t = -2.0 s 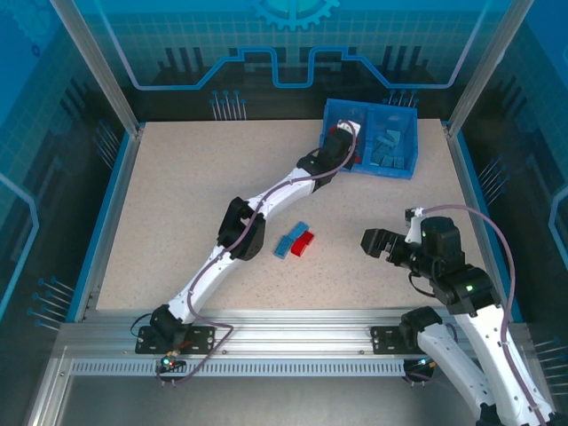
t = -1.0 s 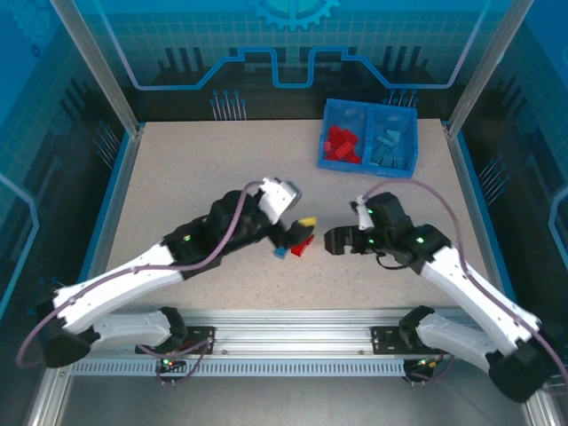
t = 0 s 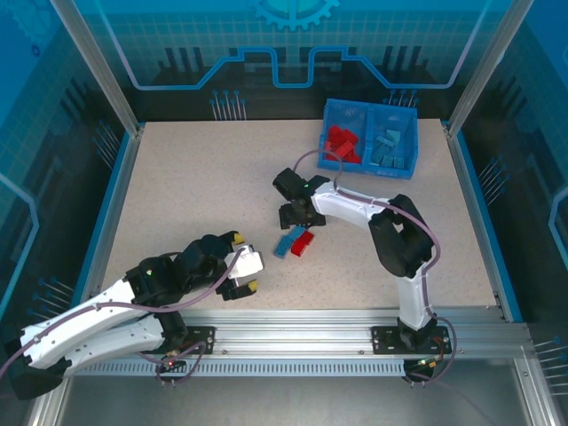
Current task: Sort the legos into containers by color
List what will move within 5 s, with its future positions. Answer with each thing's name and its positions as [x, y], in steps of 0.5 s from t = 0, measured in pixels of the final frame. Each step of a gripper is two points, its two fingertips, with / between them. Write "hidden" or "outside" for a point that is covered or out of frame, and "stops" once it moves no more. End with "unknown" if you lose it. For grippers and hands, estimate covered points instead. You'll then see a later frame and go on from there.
blue lego brick: [298, 231] [297, 231] [297, 231] hidden hidden hidden hidden hidden hidden [384, 155] [384, 155]
robot's left gripper: [243, 243]/[254, 279] [243, 245]/[253, 281] [242, 245]/[252, 281] [240, 245]/[250, 281] [232, 235]/[248, 272] [227, 228]/[247, 264] [228, 225]/[249, 258] [233, 220]/[261, 244] [272, 238]/[299, 251] [292, 247]/[311, 256] [293, 254]/[305, 260]
robot's right gripper: [289, 223]/[313, 220] [292, 231]/[308, 232] [293, 230]/[302, 231] [305, 197]/[314, 198] [391, 153]/[400, 157] [392, 137]/[404, 142] [391, 150]/[407, 156] [360, 179]/[386, 183] [333, 225]/[359, 223] [339, 225]/[367, 225] [339, 225]/[366, 226]

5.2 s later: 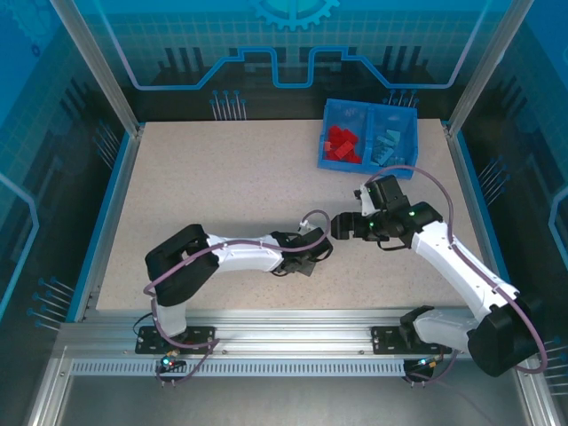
robot's left gripper: [296, 255]/[305, 259] [320, 203]/[329, 206] [340, 128]/[349, 130] [332, 123]/[348, 127] [326, 119]/[351, 126] [308, 161]/[338, 175] [296, 240]/[321, 241] [299, 245]/[315, 245] [306, 242]/[316, 242] [339, 187]/[349, 188] [336, 148]/[345, 149]
robot's right gripper: [335, 229]/[362, 230] [352, 211]/[374, 221] [365, 206]/[390, 217] [360, 211]/[386, 222] [361, 211]/[387, 222] [354, 221]/[382, 229] [354, 227]/[382, 234] [356, 231]/[384, 238] [355, 234]/[383, 242] [363, 227]/[391, 236] [368, 227]/[396, 237]

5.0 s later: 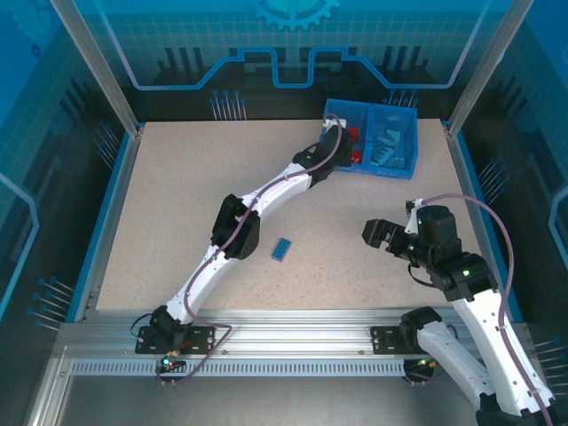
blue lego brick: [281, 249] [281, 249] [281, 249] [281, 249] [281, 249] [285, 251] hidden hidden hidden [385, 153] [385, 153]
robot's left gripper: [336, 147]/[345, 148] [332, 141]/[354, 144] [301, 137]/[332, 144] [239, 215]/[262, 245] [233, 241]/[250, 274] [234, 244]/[250, 278] [231, 243]/[248, 278] [229, 242]/[246, 278] [227, 239]/[246, 273] [213, 222]/[242, 245] [180, 219]/[214, 221]
robot's right gripper: [368, 227]/[396, 237] [367, 227]/[395, 237] [354, 232]/[383, 239] [282, 247]/[312, 249] [270, 246]/[297, 249] [281, 250]/[290, 251] [318, 208]/[327, 210] [382, 144]/[391, 147] [396, 141]/[409, 145] [397, 151]/[415, 157] [387, 206]/[419, 215]

